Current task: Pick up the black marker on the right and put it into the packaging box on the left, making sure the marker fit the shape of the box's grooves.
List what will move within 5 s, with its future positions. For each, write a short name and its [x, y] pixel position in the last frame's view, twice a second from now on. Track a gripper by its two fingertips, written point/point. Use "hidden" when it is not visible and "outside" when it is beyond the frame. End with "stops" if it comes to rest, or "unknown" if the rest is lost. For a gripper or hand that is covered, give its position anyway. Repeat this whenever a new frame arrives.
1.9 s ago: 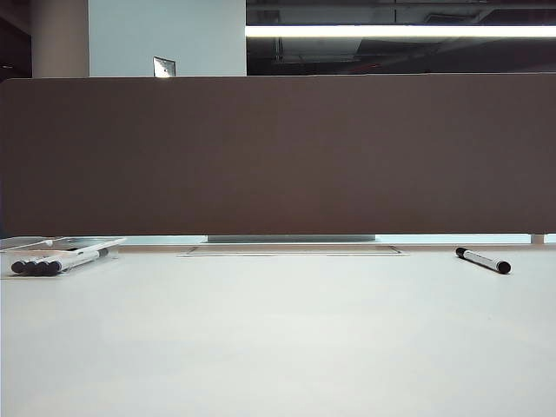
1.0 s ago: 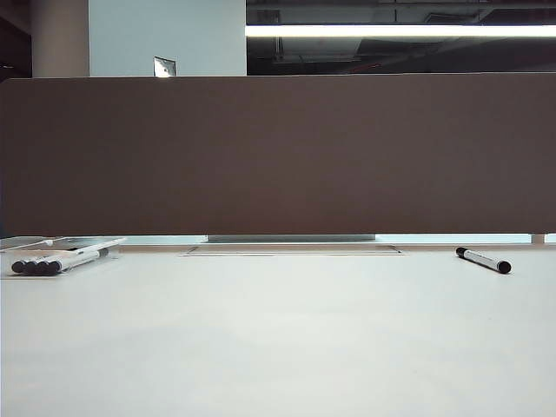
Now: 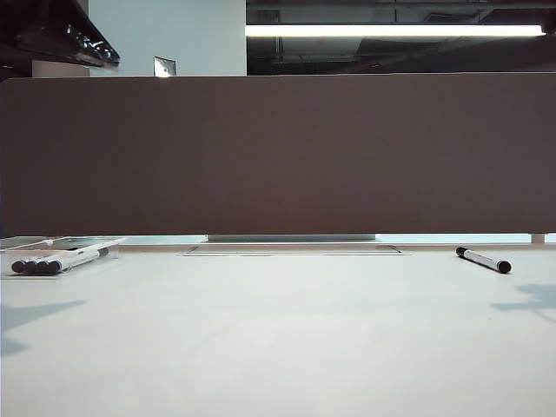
white marker with black ends: [483, 261] [483, 261] [483, 261] [483, 261] [483, 261] [483, 261] [483, 261] [483, 261] [486, 260] [478, 244] [443, 217]
robot's left gripper: [112, 62]/[114, 61] [113, 63]/[115, 62] [111, 75]/[113, 75] [111, 76]/[113, 75] [111, 76]/[113, 75] [111, 76]/[113, 75] [111, 76]/[113, 75] [111, 76]/[113, 75] [111, 76]/[113, 75] [111, 76]/[113, 75] [120, 107]/[122, 106]
robot's right gripper: outside [518, 178]/[532, 179] [464, 212]/[512, 216] [459, 232]/[503, 235] [454, 257]/[498, 261] [452, 258]/[495, 261] [452, 260]/[494, 262] [459, 262]/[493, 264] [473, 265]/[486, 266] [476, 264]/[483, 264] [440, 205]/[446, 207]

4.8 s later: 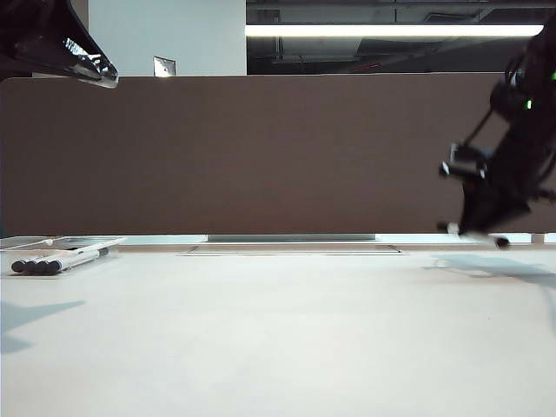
white marker with black ends: [473, 235] [411, 197] [348, 183] [294, 183] [265, 188] [264, 197] [260, 189] [259, 188] [258, 186] [256, 183] [255, 182]
robot's left gripper: [112, 78]/[114, 77] [136, 157]/[138, 156] [160, 156]/[162, 155] [174, 163]/[176, 161] [251, 189]/[253, 188] [247, 201]/[268, 179] [248, 200]/[266, 181] [248, 200]/[266, 181] [234, 218]/[280, 174] [240, 211]/[276, 175] [250, 208]/[274, 185]
robot's right gripper: [460, 236]/[467, 237] [404, 188]/[410, 190] [337, 179]/[342, 183] [287, 166]/[292, 172] [254, 177]/[259, 183] [252, 179]/[256, 186] [246, 170]/[250, 178] [245, 169]/[249, 177] [245, 168]/[249, 176] [243, 166]/[246, 174] [239, 163]/[243, 172]

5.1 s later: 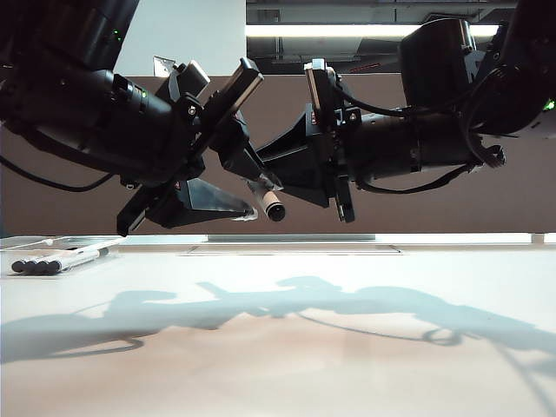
white marker with black ends: [255, 182] [251, 182] [248, 181] [211, 179] [131, 165] [82, 164] [74, 193] [81, 221] [84, 233] [85, 232] [96, 254]
clear plastic box of markers: [59, 256] [59, 256] [59, 256] [59, 256] [59, 256] [59, 256] [59, 256] [59, 256] [68, 256] [70, 255] [72, 255]
robot's left gripper: [251, 208]/[275, 184] [258, 200]/[268, 190] [259, 200]/[265, 194] [226, 196]/[232, 191] [127, 196]/[133, 194] [59, 159]/[66, 159] [73, 210]/[79, 210] [78, 238]/[84, 238] [81, 247]/[86, 247] [80, 245]/[89, 246] [77, 243]/[93, 244]
robot's right gripper: [239, 163]/[243, 172] [232, 164]/[236, 173] [222, 150]/[235, 183] [276, 159]/[279, 165] [341, 206]/[342, 207] [353, 220]/[355, 220] [351, 219]/[352, 220] stops

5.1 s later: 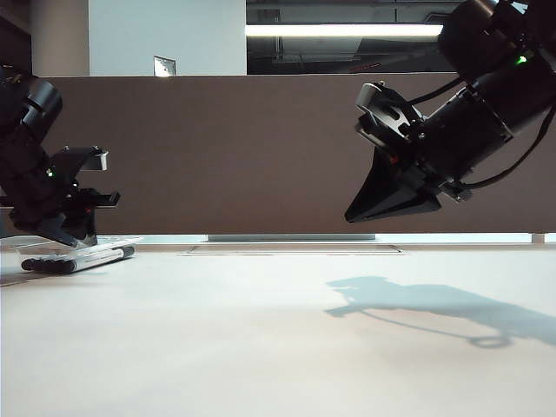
robot's left gripper: [77, 243]/[94, 244] [85, 206]/[86, 206] [79, 138]/[82, 138] [83, 127]/[85, 127] [31, 104]/[34, 103] [0, 108]/[3, 108] outside outside outside stops
robot's right gripper: [348, 218]/[349, 219] [350, 215]/[351, 216] [379, 135]/[380, 135] [439, 120]/[440, 120] [459, 104]/[461, 104] stops

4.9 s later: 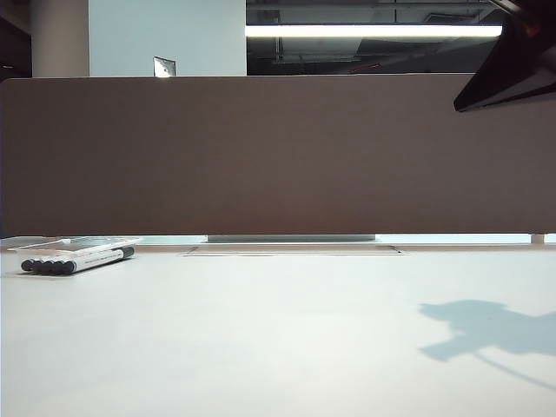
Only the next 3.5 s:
robot's right gripper: [459, 104]/[461, 105] outside outside outside outside outside outside outside

